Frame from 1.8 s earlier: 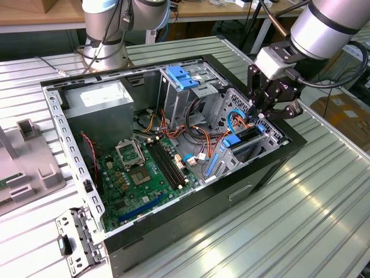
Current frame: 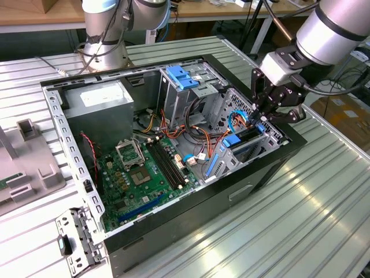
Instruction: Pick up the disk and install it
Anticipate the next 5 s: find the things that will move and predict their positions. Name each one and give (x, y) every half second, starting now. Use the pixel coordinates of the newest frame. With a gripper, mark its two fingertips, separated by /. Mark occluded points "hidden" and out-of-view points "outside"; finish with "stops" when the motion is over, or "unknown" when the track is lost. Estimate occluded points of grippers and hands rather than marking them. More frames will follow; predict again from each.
gripper: (254, 119)/(256, 121) (253, 118)/(255, 120) (250, 120)/(252, 123) (251, 124)/(252, 127) (250, 125)/(252, 128) stops

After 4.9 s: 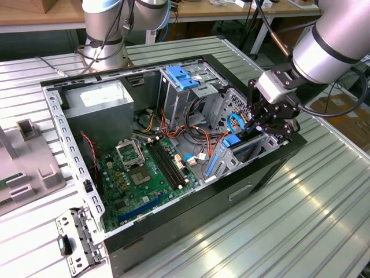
gripper: (250, 127)/(251, 129) (249, 127)/(251, 130) (248, 125)/(253, 132) (248, 124)/(254, 131) (250, 120)/(256, 127) (249, 118)/(254, 125) (250, 121)/(250, 121) (250, 121)/(250, 121) stops

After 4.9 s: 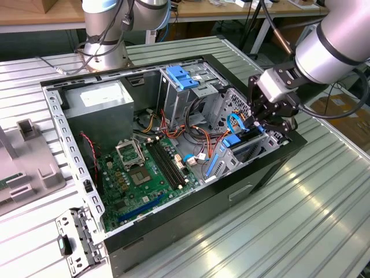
gripper: (248, 124)/(249, 124) (248, 124)/(248, 125) (248, 125)/(248, 125) (249, 123)/(249, 123) (250, 123)/(250, 124) (250, 125)/(250, 125) (249, 126)/(249, 126) (249, 126)/(249, 127) (250, 124)/(250, 125) (252, 122)/(253, 123) (257, 120)/(257, 120)

